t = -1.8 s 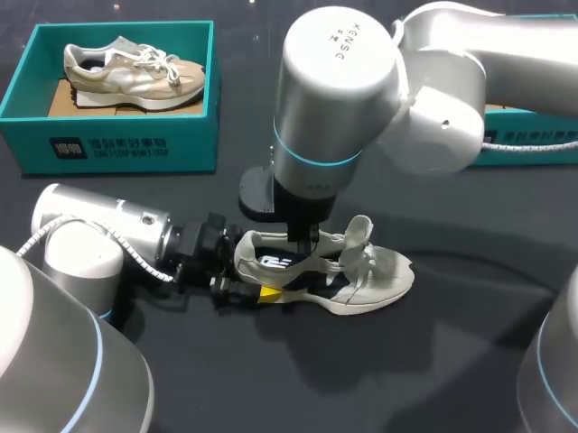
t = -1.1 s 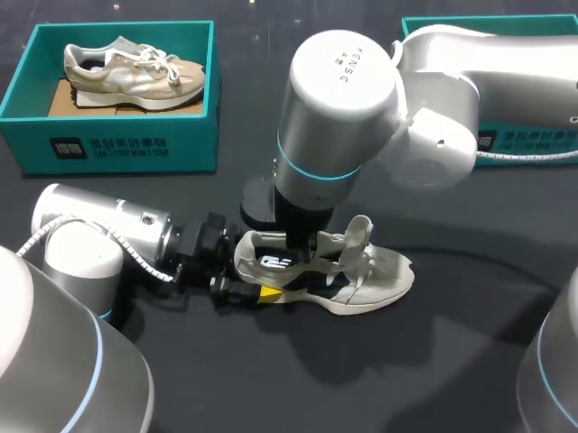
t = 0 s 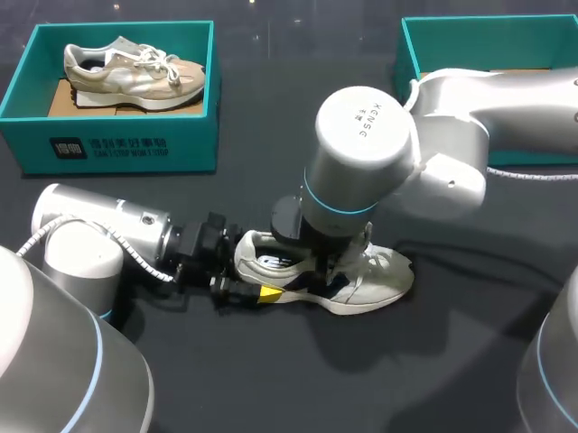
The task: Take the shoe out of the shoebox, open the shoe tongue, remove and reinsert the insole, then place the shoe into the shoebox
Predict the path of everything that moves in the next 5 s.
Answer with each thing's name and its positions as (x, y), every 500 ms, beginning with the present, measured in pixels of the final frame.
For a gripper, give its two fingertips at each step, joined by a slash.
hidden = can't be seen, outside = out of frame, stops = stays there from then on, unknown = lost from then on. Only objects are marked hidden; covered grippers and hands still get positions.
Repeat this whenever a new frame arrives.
robot's right gripper: (316, 262)/(316, 261) (318, 270)/(319, 256) (309, 281)/(311, 268) (310, 284)/(311, 277) (312, 271)/(312, 269) (318, 261)/(318, 260) (325, 254)/(325, 252) (333, 252)/(333, 252) (320, 250)/(318, 239) (308, 255)/(307, 237) (294, 257)/(295, 240)

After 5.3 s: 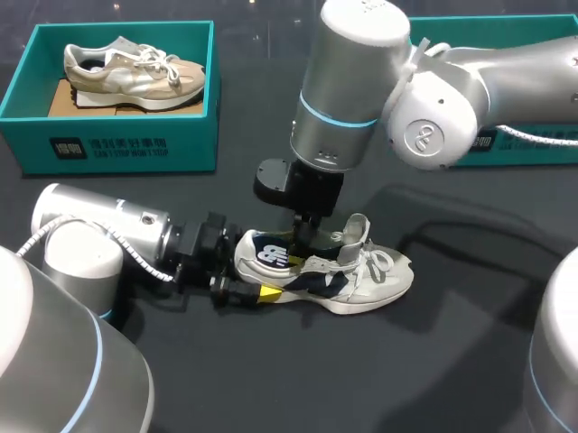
black and blue insole: (318, 265) (318, 264) (316, 258) (303, 254) (293, 252) (293, 250) (293, 250) (287, 248) (280, 243) (280, 236) (281, 228)
robot's right gripper: (293, 264)/(296, 247) (295, 259)/(295, 257) (301, 251)/(301, 248) (284, 248)/(283, 245) (271, 246)/(269, 243) (276, 256)/(272, 243) (278, 262)/(274, 251) (268, 257)/(267, 255) (260, 249)/(260, 247) (252, 239)/(251, 237) (257, 222)/(256, 220)

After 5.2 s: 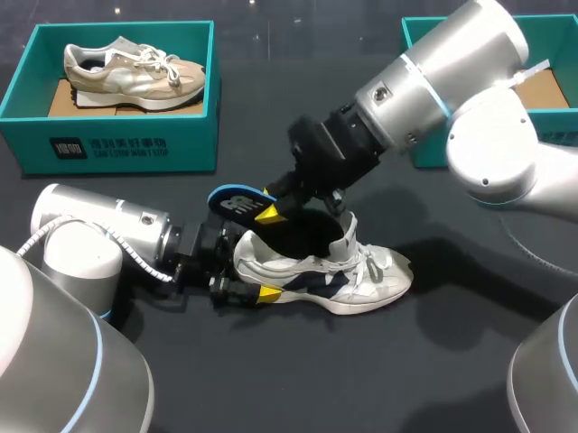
black and blue insole: (282, 225) (290, 187) (321, 174) (346, 172) (356, 198) (368, 216) (379, 231) (387, 235) stops
robot's left gripper: (286, 256)/(280, 293) (286, 257)/(280, 293) (286, 256)/(280, 293) (286, 256)/(280, 293) (286, 256)/(280, 293) (286, 256)/(280, 293) (286, 256)/(280, 293) (282, 257)/(277, 296) (264, 254)/(259, 295) (251, 248)/(247, 289) (249, 240)/(246, 281)
robot's right gripper: (257, 221)/(256, 218) (269, 181)/(267, 178) (287, 150)/(286, 147) (326, 159)/(325, 156) (339, 188)/(338, 186) (348, 200)/(347, 198) (365, 219)/(364, 217) (369, 221)/(368, 219) stops

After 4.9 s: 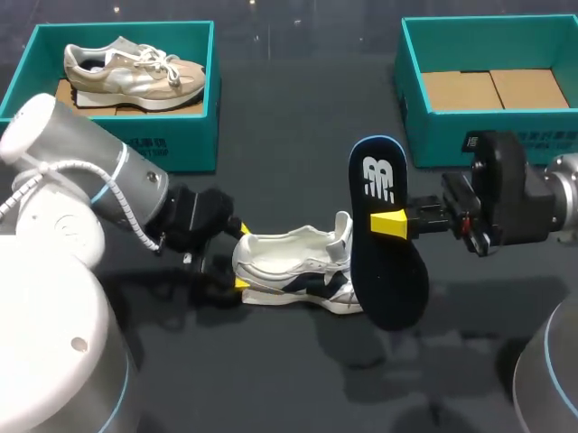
white and navy sneaker: (321, 271) (321, 271) (321, 271) (321, 271) (321, 270) (321, 270) (318, 266) (308, 256) (300, 251) (290, 265) (289, 275)
robot's left gripper: (249, 244)/(246, 286) (253, 232)/(251, 274) (259, 232)/(257, 276) (280, 206)/(279, 250) (302, 213)/(304, 253) (310, 239)/(311, 257) (310, 247)/(310, 248) (311, 233)/(310, 234) (309, 224)/(307, 225) (306, 249)/(304, 249) (303, 259)/(302, 259)

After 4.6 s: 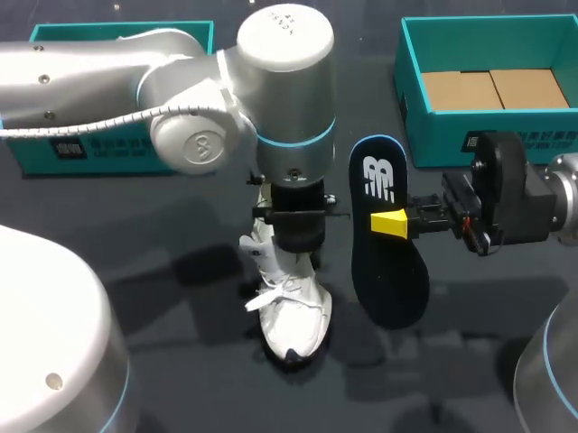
white and navy sneaker: (288, 269) (290, 277) (294, 282) stops
black and blue insole: (387, 235) (387, 235) (387, 235) (387, 235) (387, 235) (387, 235) (387, 235) (387, 235) (386, 231) (383, 218) (380, 206)
robot's left gripper: (305, 252)/(303, 252) (305, 261)/(304, 261) (309, 266)/(308, 266) (337, 253)/(312, 255) (344, 194)/(292, 208) (326, 169)/(281, 192) (320, 162)/(290, 195) (323, 138)/(311, 171) (320, 140)/(312, 174) (316, 132)/(307, 167) (316, 131)/(307, 166)
robot's right gripper: (370, 222)/(369, 219) (370, 222)/(369, 219) (370, 222)/(369, 219) (370, 222)/(369, 219) (370, 222)/(369, 219) (370, 222)/(369, 219) (369, 221)/(369, 219) (369, 221)/(369, 219) (370, 219)/(370, 217) (375, 201)/(374, 200) (371, 179)/(370, 178)

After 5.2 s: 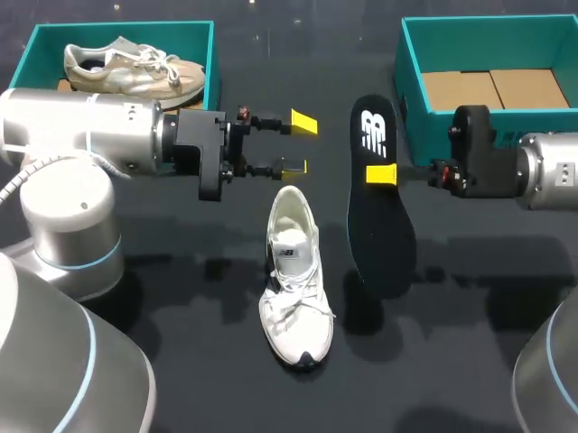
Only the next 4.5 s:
black and blue insole: (379, 201) (382, 190) (376, 177) (367, 170) (357, 167) (348, 164) (333, 161) (319, 158) (303, 154) (301, 148)
robot's left gripper: (316, 131)/(307, 167) (316, 131)/(307, 166) (318, 133)/(309, 169) (329, 132)/(317, 166) (340, 137)/(331, 169) (342, 148)/(337, 162) (345, 154)/(344, 156) (325, 147)/(324, 149) (298, 148)/(297, 151) (294, 150)/(294, 153)
robot's right gripper: (365, 174)/(365, 174) (369, 160)/(369, 161) (363, 149)/(362, 150) (354, 131)/(353, 132) (335, 126)/(335, 127) (331, 126)/(330, 128) (331, 124)/(330, 126) (358, 116)/(353, 137) (381, 117)/(372, 145) (382, 117)/(373, 145)

